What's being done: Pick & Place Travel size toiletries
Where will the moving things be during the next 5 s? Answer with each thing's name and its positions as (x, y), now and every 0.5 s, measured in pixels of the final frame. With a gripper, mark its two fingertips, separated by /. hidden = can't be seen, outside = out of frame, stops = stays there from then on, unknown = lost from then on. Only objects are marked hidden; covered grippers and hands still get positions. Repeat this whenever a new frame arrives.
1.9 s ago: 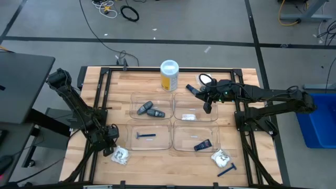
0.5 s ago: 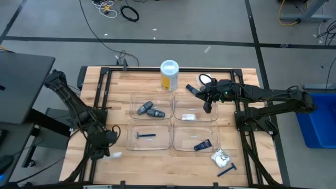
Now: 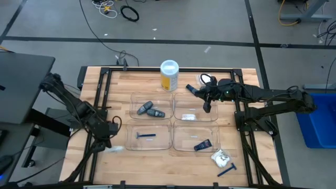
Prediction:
white cotton ball bag: (113, 149) (119, 145) (124, 137) (139, 123) (146, 106) (148, 97) (155, 93) (168, 95) (172, 97) (174, 97) (177, 94)
robot's left gripper: (110, 147)/(110, 147) (114, 140)/(114, 140) (120, 134)/(120, 134) (132, 122)/(132, 122) (139, 105)/(139, 105) (142, 94)/(142, 94) (151, 92)/(151, 92) (166, 93)/(166, 93) (170, 94)/(170, 94) (172, 93)/(172, 93) (175, 92)/(175, 92)
robot's right gripper: (194, 94)/(195, 92) (194, 94)/(195, 92) (194, 94)/(195, 92) (194, 94)/(195, 92) (194, 94)/(195, 92) (192, 92)/(193, 89) (190, 94)/(192, 88) (190, 96)/(191, 90) (191, 93)/(193, 88) (200, 91)/(200, 88) (201, 88)/(201, 87)

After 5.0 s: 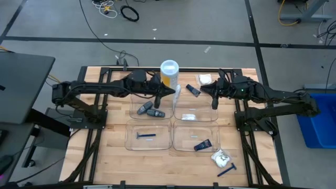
white cotton ball bag: (177, 94) (181, 98) (181, 99) (180, 101) (181, 109) stops
robot's left gripper: (175, 92)/(175, 92) (181, 96)/(181, 96) (181, 97)/(181, 97) (179, 99)/(179, 99) (178, 98)/(179, 100) (179, 97)/(179, 100) (179, 98)/(179, 99) (178, 95)/(178, 96) (176, 92)/(176, 93) stops
robot's right gripper: (201, 88)/(201, 87) (201, 88)/(201, 87) (201, 88)/(201, 87) (201, 88)/(201, 87) (201, 88)/(201, 87) (201, 88)/(201, 87) (201, 88)/(201, 87) (204, 88)/(205, 87) (209, 89)/(209, 88) (209, 90)/(209, 89) (209, 104)/(208, 103)

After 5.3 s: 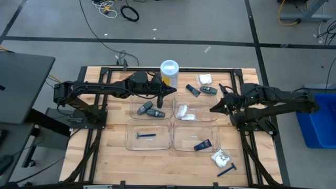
robot's left gripper: (176, 90)/(176, 90) (176, 90)/(176, 90) (177, 96)/(178, 96) (175, 104)/(175, 105) stops
robot's right gripper: (210, 112)/(210, 111) (215, 127)/(214, 126) (219, 144)/(219, 143) (220, 157)/(219, 156) (228, 168)/(227, 167) (230, 171)/(229, 171) (231, 175)/(231, 174) (231, 172)/(228, 169) (231, 173)/(227, 166) (229, 172)/(227, 168) (232, 175)/(230, 173)

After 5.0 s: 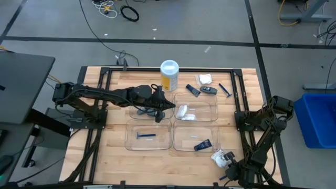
blue disposable razor: (228, 175) (229, 177) (227, 175) (220, 167) (213, 157) (207, 138) (202, 118) (197, 104) (194, 97) (190, 97) (186, 99)
robot's left gripper: (175, 106)/(175, 106) (175, 106)/(175, 106) (175, 105)/(175, 105) (175, 105)/(175, 105) (175, 106)/(175, 106) (175, 108)/(175, 108) (176, 107)/(176, 107) (177, 105)/(177, 106) (179, 103)/(179, 103) (180, 98)/(180, 100) (180, 93)/(180, 100)
robot's right gripper: (232, 175)/(230, 173) (232, 178)/(231, 176) (229, 176)/(228, 175) (222, 169)/(221, 167) (214, 158)/(213, 156) (207, 136)/(207, 134) (201, 119)/(201, 117) (197, 105)/(197, 104) (193, 99)/(193, 97) (188, 101)/(188, 100) (186, 101)/(187, 99)

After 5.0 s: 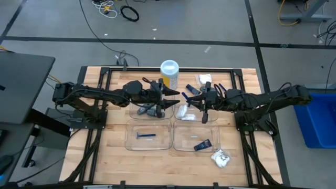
blue disposable razor: (186, 99) (180, 100) (177, 99) (176, 99) (176, 98) (175, 98) (174, 98) (172, 102) (169, 109) (160, 119) (151, 128)
robot's left gripper: (180, 93)/(180, 100) (180, 93)/(180, 101) (180, 93)/(180, 100) (180, 95)/(180, 98) (180, 96)/(180, 98) (180, 96)/(180, 98) (180, 96)/(180, 98) (178, 98)/(178, 99) (174, 106)/(174, 107) (167, 118)/(167, 119) (156, 129)/(156, 130)
robot's right gripper: (186, 101)/(187, 99) (177, 101)/(178, 99) (176, 101)/(176, 99) (176, 101)/(176, 99) (176, 101)/(176, 99) (176, 102)/(176, 99) (177, 102)/(179, 94) (181, 105)/(182, 99) (181, 108)/(181, 107) stops

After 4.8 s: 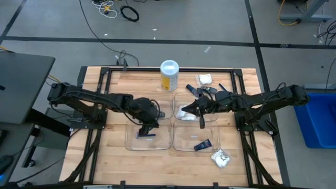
blue disposable razor: (153, 125) (149, 133) (149, 141) (150, 146) stops
robot's left gripper: (159, 126)/(158, 127) (154, 135)/(153, 136) (153, 137)/(152, 139) (153, 136)/(152, 141) (157, 133)/(156, 137) (163, 125)/(163, 125) (165, 119)/(165, 120) stops
robot's right gripper: (182, 110)/(182, 109) (182, 110)/(182, 109) (182, 110)/(182, 109) (182, 110)/(182, 109) (182, 109)/(182, 109) (182, 109)/(182, 109) (182, 109)/(182, 109) (184, 122)/(184, 122) (197, 147)/(197, 147) (208, 158)/(207, 158) (218, 165)/(217, 165)

